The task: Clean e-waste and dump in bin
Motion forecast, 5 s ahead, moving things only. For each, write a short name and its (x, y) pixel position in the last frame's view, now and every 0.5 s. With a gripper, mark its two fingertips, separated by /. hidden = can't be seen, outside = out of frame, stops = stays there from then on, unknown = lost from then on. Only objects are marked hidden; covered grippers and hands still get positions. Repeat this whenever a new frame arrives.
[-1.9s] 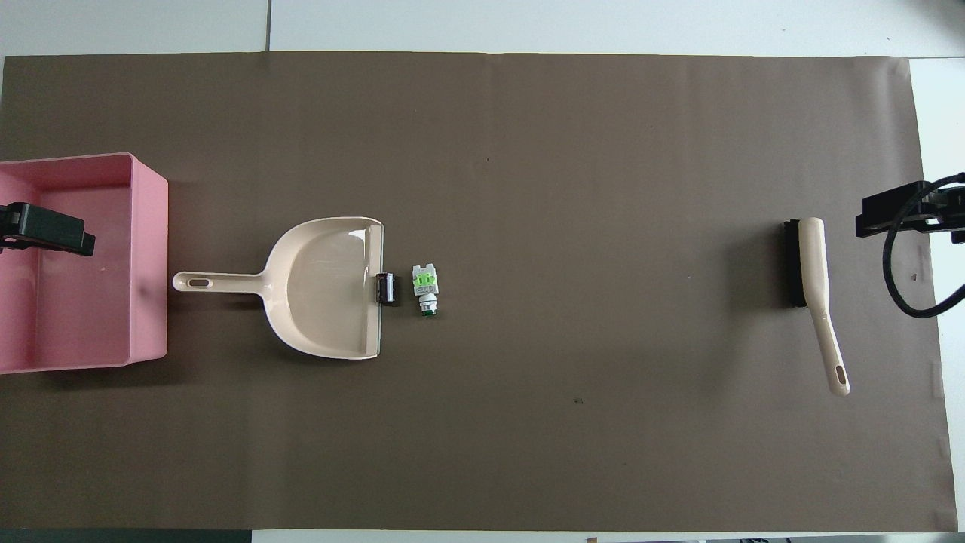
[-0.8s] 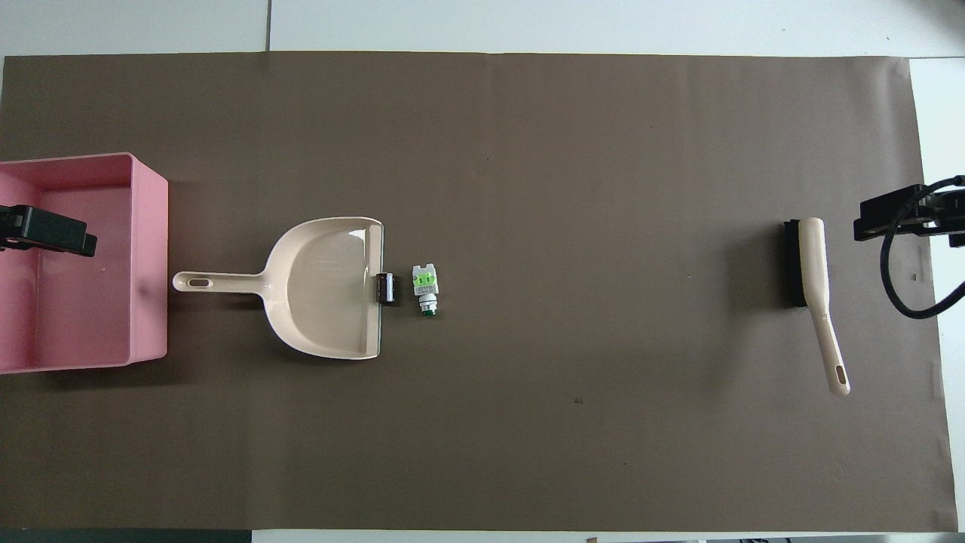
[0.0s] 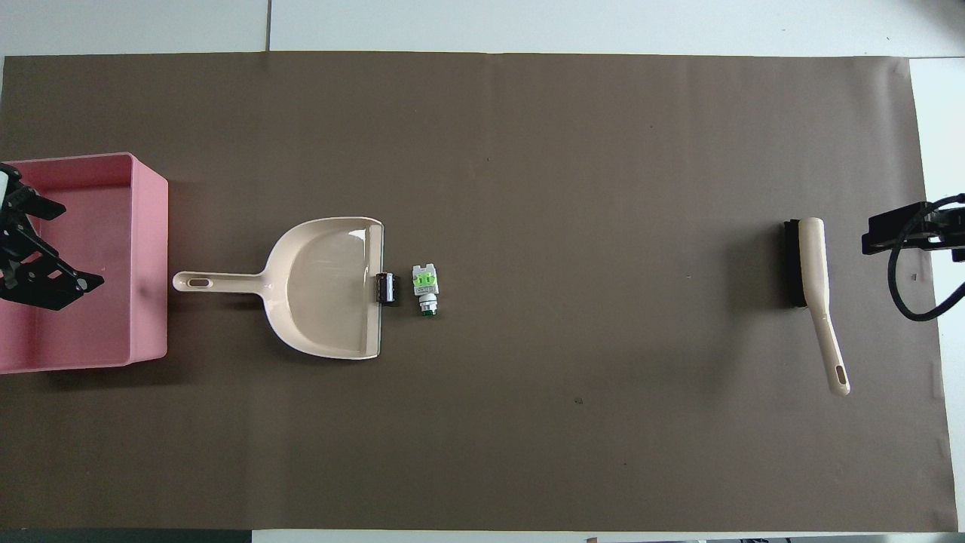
beige hand brush with black bristles: (814, 294) (814, 294) (814, 294) (814, 294) (814, 294) (813, 293) (799, 276) (673, 275) (556, 293) (481, 292) (442, 304)
black cylindrical capacitor: (388, 288) (388, 288) (388, 288) (388, 288) (388, 288) (388, 287) (402, 276) (404, 275) (404, 275) (404, 275) (396, 275)
robot's left gripper: (81, 279)/(41, 214) (161, 282)/(149, 215) (213, 295)/(208, 239) (236, 304)/(231, 252) (238, 305)/(232, 256) (239, 294)/(236, 266) (230, 287)/(228, 267) (217, 283)/(216, 262) (229, 284)/(230, 263) (233, 286)/(234, 266) (239, 286)/(240, 266)
robot's right gripper: (957, 249)/(871, 242) (906, 278)/(837, 278) (869, 314)/(810, 313) (862, 331)/(805, 329) (852, 337)/(804, 335) (831, 336)/(814, 336) (820, 322)/(804, 323) (698, 312)/(682, 313) (571, 336)/(555, 340) (486, 327)/(471, 330) (468, 336)/(453, 339)

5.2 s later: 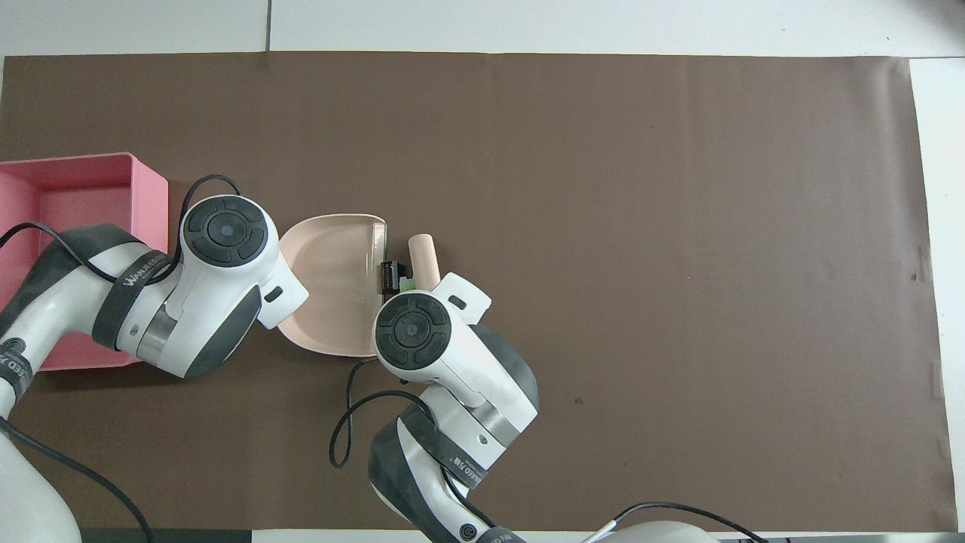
beige dustpan: (314, 284) (317, 283) (319, 278) (317, 276) (296, 268) (255, 255) (180, 240) (50, 246) (6, 267) (7, 281) (9, 281)
beige hand brush with black bristles: (431, 312) (369, 330) (359, 330) (417, 320) (562, 295) (727, 270) (806, 279) (814, 282) (804, 285) (798, 289) (797, 291)
black cylindrical capacitor: (391, 276) (337, 274) (329, 262) (350, 269) (342, 266) (299, 251) (214, 234) (53, 232) hidden hidden hidden
grey and green push-button switch: (410, 291) (321, 307) (316, 299) (314, 297) (293, 291) (252, 280) (181, 271) (63, 279) hidden hidden hidden
robot's left gripper: (240, 287)/(241, 267) (243, 288)/(244, 268) (247, 281)/(249, 261) (244, 279)/(246, 260) (231, 268)/(233, 248) (185, 262)/(186, 241) (103, 257)/(102, 234) outside outside outside outside
robot's right gripper: (448, 352)/(433, 355) (378, 378)/(363, 380) (368, 374)/(352, 376) (401, 376)/(384, 377) (589, 338)/(569, 338) (755, 321)/(736, 320) (826, 324)/(809, 324) (831, 326)/(815, 325) (823, 328)/(808, 328) (816, 333)/(800, 333) (829, 330)/(791, 333)

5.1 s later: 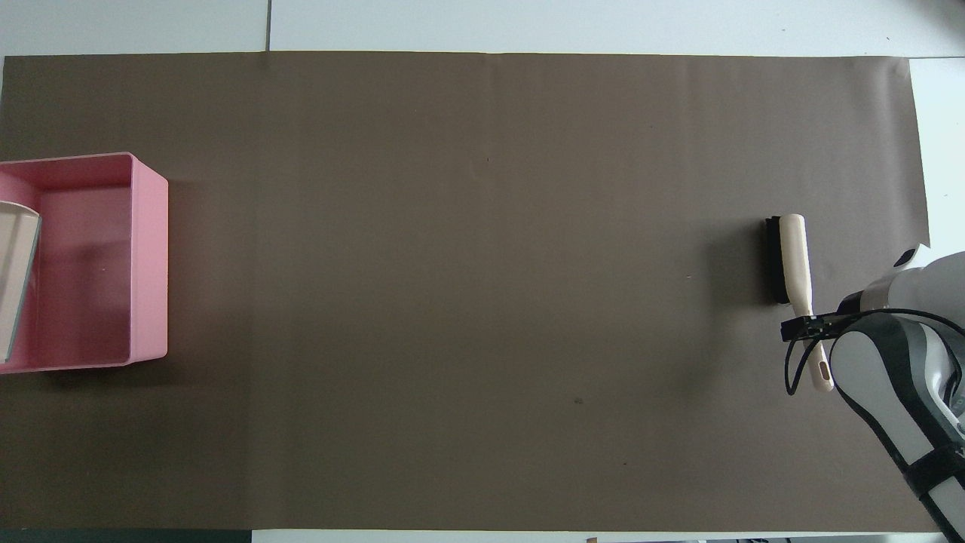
beige dustpan: (9, 281) (6, 263) (9, 262) (59, 261) (192, 265) (271, 277) (288, 281) (292, 276) stops
robot's left gripper: outside outside outside outside (127, 251)/(134, 229) (196, 267)/(202, 247) (216, 274)/(220, 254) (221, 275)/(224, 256) (221, 275)/(223, 251) (205, 298)/(186, 244) (179, 296)/(120, 274)
robot's right gripper: (836, 329)/(787, 332) (847, 292)/(787, 296) (857, 251)/(784, 253) outside/(894, 246) outside/(898, 233) outside/(901, 242) outside/(896, 235) stops

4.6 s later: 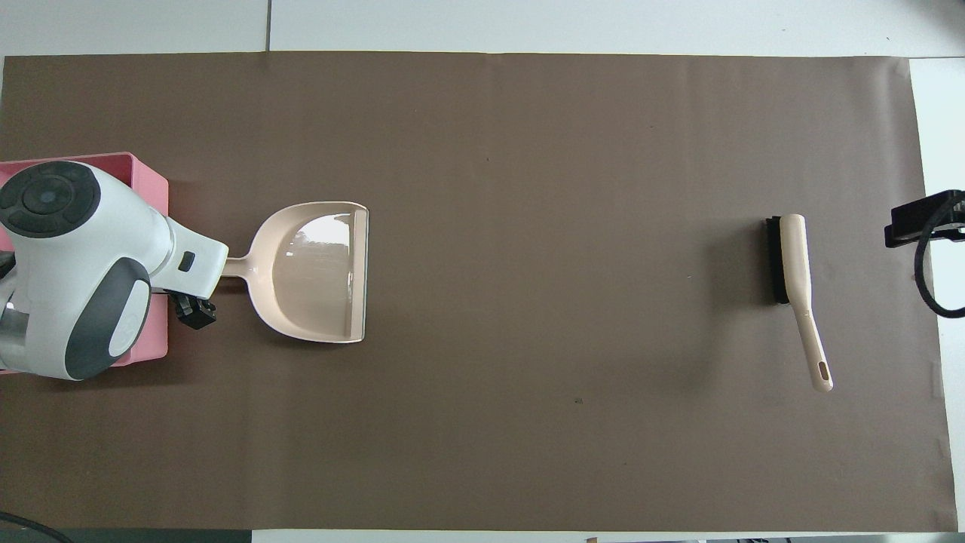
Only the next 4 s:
robot's left gripper: (199, 305)/(171, 254) (165, 286)/(101, 271) (20, 242)/outside outside outside (35, 227)/outside (47, 236)/outside (53, 241)/outside unknown

